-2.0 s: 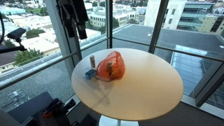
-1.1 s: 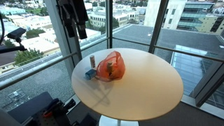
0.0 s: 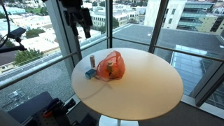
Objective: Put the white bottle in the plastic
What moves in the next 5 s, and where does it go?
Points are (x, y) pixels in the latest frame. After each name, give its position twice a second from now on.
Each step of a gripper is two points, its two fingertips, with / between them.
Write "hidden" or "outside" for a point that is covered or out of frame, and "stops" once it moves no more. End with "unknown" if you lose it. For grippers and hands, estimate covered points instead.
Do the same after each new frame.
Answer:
gripper: (88, 39)/(77, 37) (91, 39)/(81, 38) (92, 42)/(82, 41) (93, 42)/(83, 41) (93, 42)/(84, 40) (93, 45)/(84, 42) (95, 50)/(86, 48) (96, 56)/(88, 53) (97, 58)/(88, 56) (94, 57)/(91, 56) (95, 57)/(93, 56)

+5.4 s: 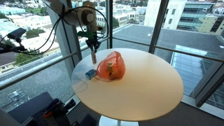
white bottle: (94, 57) (99, 54) (104, 50) (110, 50) (114, 53) (119, 54) (120, 54) (118, 53) (116, 54) (114, 57) (114, 59)
gripper: (96, 52)/(93, 52) (99, 45)/(96, 44) (106, 42)/(103, 41) (113, 46)/(110, 45) (117, 48)/(114, 47) (121, 49)/(118, 48) (124, 49)/(122, 48) (121, 48)/(118, 47) (118, 49)/(115, 48) (117, 52)/(114, 51) (117, 55)/(115, 54)

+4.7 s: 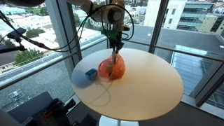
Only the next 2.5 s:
white bottle: (114, 58) (114, 60) (114, 63) (113, 65) stops
gripper: (117, 53)/(114, 52) (118, 57)/(115, 55) (117, 60)/(114, 58) (118, 60)/(113, 57) (117, 54)/(109, 50) (113, 50)/(103, 47)

